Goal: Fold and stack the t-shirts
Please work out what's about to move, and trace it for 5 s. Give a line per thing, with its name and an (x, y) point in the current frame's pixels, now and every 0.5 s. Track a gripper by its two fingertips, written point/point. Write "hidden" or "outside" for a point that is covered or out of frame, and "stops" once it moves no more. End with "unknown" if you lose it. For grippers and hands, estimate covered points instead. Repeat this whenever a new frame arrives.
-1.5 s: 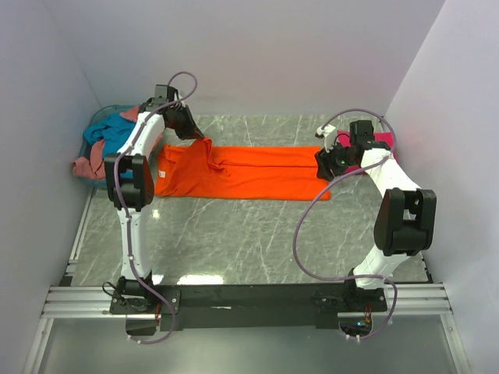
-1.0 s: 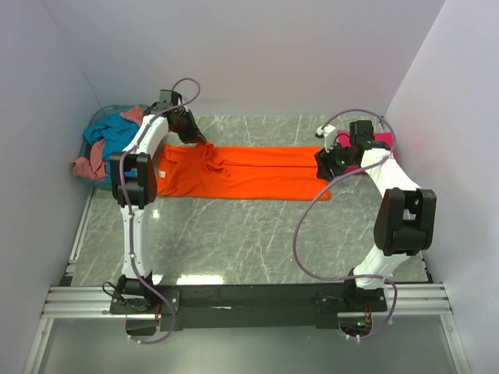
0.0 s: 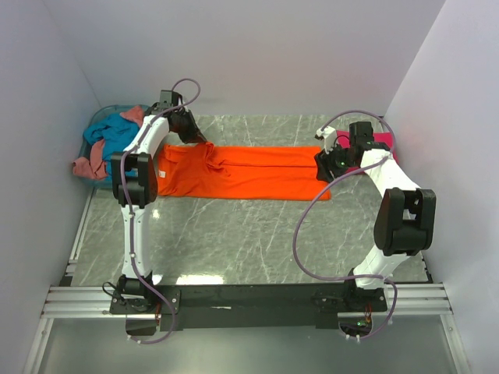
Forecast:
orange t-shirt: (241, 172) (241, 172) (241, 172) (241, 172) (241, 172) (241, 172) (241, 172) (244, 178) (251, 195) (255, 206) (253, 206)
robot's left gripper: (207, 141)/(207, 141) (191, 132)/(199, 127) (170, 189)/(181, 181) (166, 206)/(172, 197) (156, 198)/(161, 188) (155, 194)/(160, 185) (155, 192)/(158, 188) (153, 191)/(154, 189) (157, 214)/(158, 212) (154, 218)/(161, 205) (165, 191)/(174, 181)
robot's right gripper: (317, 178)/(326, 170) (316, 179)/(325, 171) (315, 192)/(324, 185) (323, 195)/(334, 191) (322, 197)/(332, 194) (323, 199)/(333, 197) (322, 197)/(330, 196) (327, 202)/(327, 202) (342, 226)/(342, 226) (351, 236)/(359, 232) (306, 209)/(310, 200)

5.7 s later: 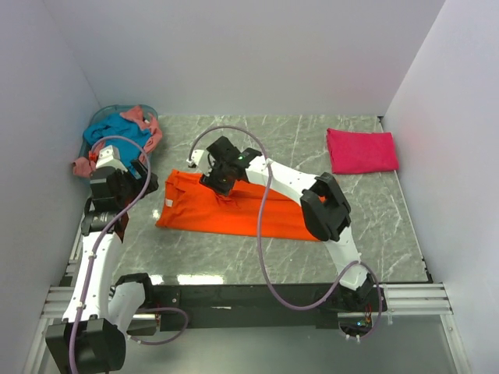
robot's right gripper: (218, 193)/(222, 183) (216, 200)/(220, 190) (220, 197)/(221, 195) (228, 190)/(228, 190) (239, 189)/(240, 188) (243, 188)/(244, 186) (221, 168)/(223, 166) (220, 175)/(224, 173) (214, 169)/(220, 168) (215, 173)/(219, 172) (217, 171)/(217, 171)

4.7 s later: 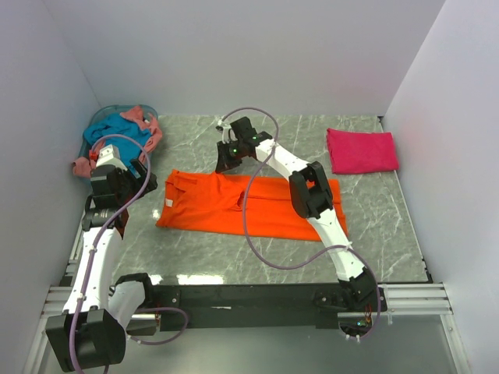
robot's left gripper: (134, 185)/(154, 176) (134, 185)/(154, 176) (134, 185)/(154, 176) (134, 185)/(154, 176) (134, 185)/(154, 176) (134, 185)/(154, 176) (135, 185)/(155, 176) (135, 185)/(155, 176) (136, 186)/(156, 176) (168, 197)/(179, 187) (190, 172)/(197, 168)
robot's right gripper: (217, 172)/(217, 172) (217, 170)/(217, 170) (216, 170)/(216, 170) (216, 182)/(216, 182) (216, 180)/(216, 180) (215, 194)/(215, 194) (216, 203)/(219, 199) (217, 183)/(217, 183) (225, 188)/(225, 188) (234, 176)/(235, 174) (269, 176)/(271, 174)

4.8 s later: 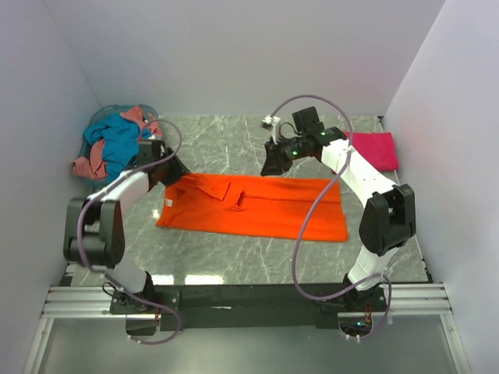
orange t-shirt: (253, 206) (253, 206) (253, 206) (253, 206) (253, 206) (253, 206) (254, 201) (260, 188) (261, 182) stops
robot's left gripper: (181, 178)/(190, 172) (200, 171)/(210, 167) (202, 176)/(210, 170) (198, 179)/(204, 173) (195, 175)/(203, 168) (195, 182)/(202, 175) (201, 172)/(201, 172) (221, 141)/(221, 141) (219, 123)/(224, 117) (140, 103)/(164, 93) (136, 175)/(160, 167)
robot's right gripper: (260, 174)/(262, 172) (272, 175)/(274, 173) (272, 175)/(273, 174) (271, 176)/(273, 174) (273, 175)/(274, 173) (273, 175)/(275, 173) (275, 173)/(276, 171) (279, 170)/(280, 168) (261, 197)/(264, 190) (251, 214)/(254, 204) (254, 215)/(256, 208)

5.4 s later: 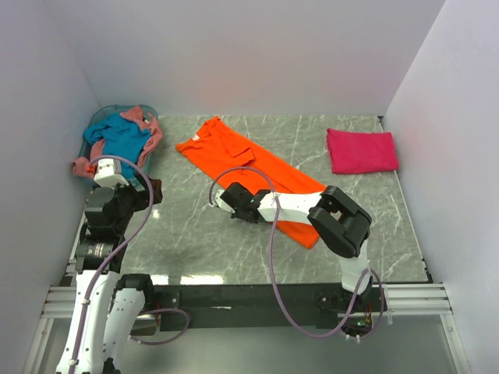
orange t-shirt: (260, 182) (246, 195) (240, 214) (240, 214) (240, 214) (241, 213) (244, 211) (259, 198) (267, 189) stops
robot's left gripper: (133, 186)/(159, 180) (135, 185)/(161, 180) (159, 188)/(179, 182) (177, 196)/(192, 185) (160, 192)/(178, 180) (160, 194)/(178, 182) (163, 194)/(180, 182) (175, 194)/(191, 185) (182, 157)/(202, 168) (223, 196)/(235, 222) (245, 245)/(245, 266)
robot's right gripper: (257, 210)/(257, 210) (232, 227)/(232, 227) (234, 231)/(237, 217) (258, 166)/(266, 165) (242, 161)/(250, 163) (239, 163)/(242, 164) (249, 160)/(249, 160) (276, 151)/(276, 151) (286, 143)/(293, 145) (305, 180)/(320, 157) (310, 243)/(308, 217)

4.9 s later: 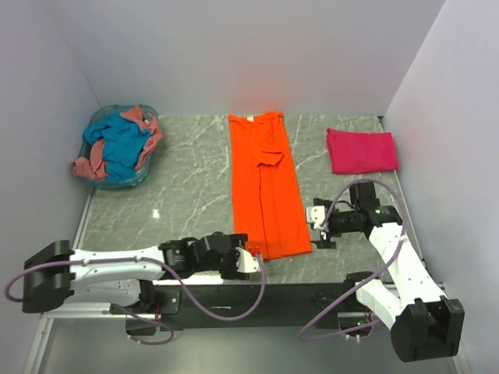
orange t-shirt: (267, 189) (267, 189) (266, 188) (265, 187) (265, 182) (264, 172) (263, 164) (263, 159) stops
robot's left gripper: (244, 243)/(245, 265) (249, 250)/(248, 267) (248, 253)/(248, 253) (245, 250)/(245, 250) (246, 251)/(246, 251) (241, 218)/(241, 218) (241, 173)/(241, 173) (241, 158)/(241, 158) (241, 157)/(241, 157) (236, 141)/(244, 154) (217, 132)/(231, 155)
robot's right gripper: (309, 240)/(308, 214) (310, 244)/(307, 219) (306, 254)/(299, 231) (299, 259)/(290, 241) (293, 248)/(293, 248) (289, 217)/(289, 217) (281, 168)/(281, 168) (281, 159)/(281, 159) (280, 152)/(280, 152) (279, 151)/(288, 140) (297, 162)/(302, 147)

